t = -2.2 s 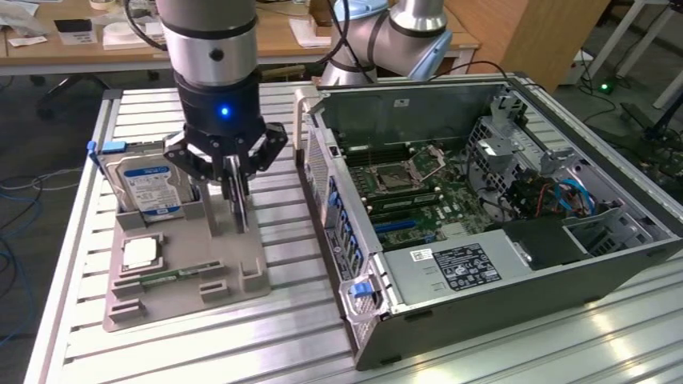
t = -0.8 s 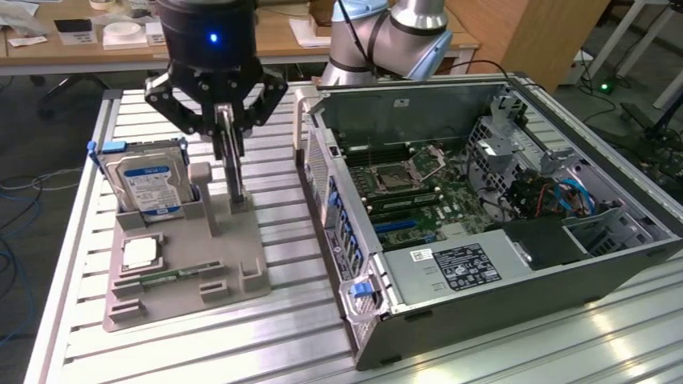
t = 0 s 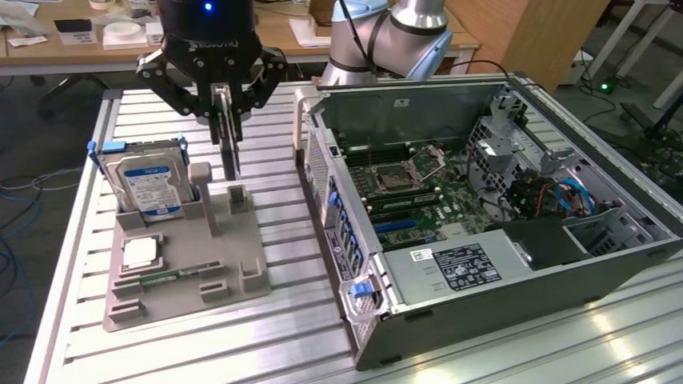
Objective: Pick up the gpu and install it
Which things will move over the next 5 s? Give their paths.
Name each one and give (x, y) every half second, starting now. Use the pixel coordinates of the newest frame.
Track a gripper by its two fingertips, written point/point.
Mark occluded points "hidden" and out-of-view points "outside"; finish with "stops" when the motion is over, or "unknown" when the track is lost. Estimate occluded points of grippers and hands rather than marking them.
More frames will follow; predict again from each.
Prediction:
graphics card: (225, 130) (232, 130) (245, 128) (262, 126) (280, 124) (298, 122) (315, 120) (333, 118) (355, 117) (375, 115) (393, 113)
gripper: (235, 138)/(218, 139) (238, 137)/(221, 139) (253, 136)/(236, 138) (269, 134)/(252, 136) (284, 133)/(267, 135) (302, 132)/(286, 133) (320, 130)/(304, 132) (337, 128)/(322, 130) (355, 127)/(340, 128) (372, 125)/(358, 127) (388, 124)/(375, 125)

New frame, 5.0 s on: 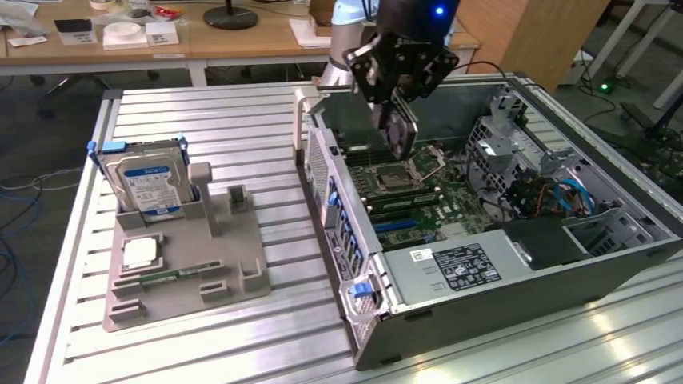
graphics card: (393, 113) (408, 112) (424, 111) (440, 109) (454, 108) (465, 107) stops
gripper: (388, 124)/(375, 125) (404, 123)/(391, 124) (420, 121)/(407, 123) (435, 120)/(423, 121) (450, 119)/(438, 120) (464, 118)/(452, 119) (471, 117)/(460, 119) stops

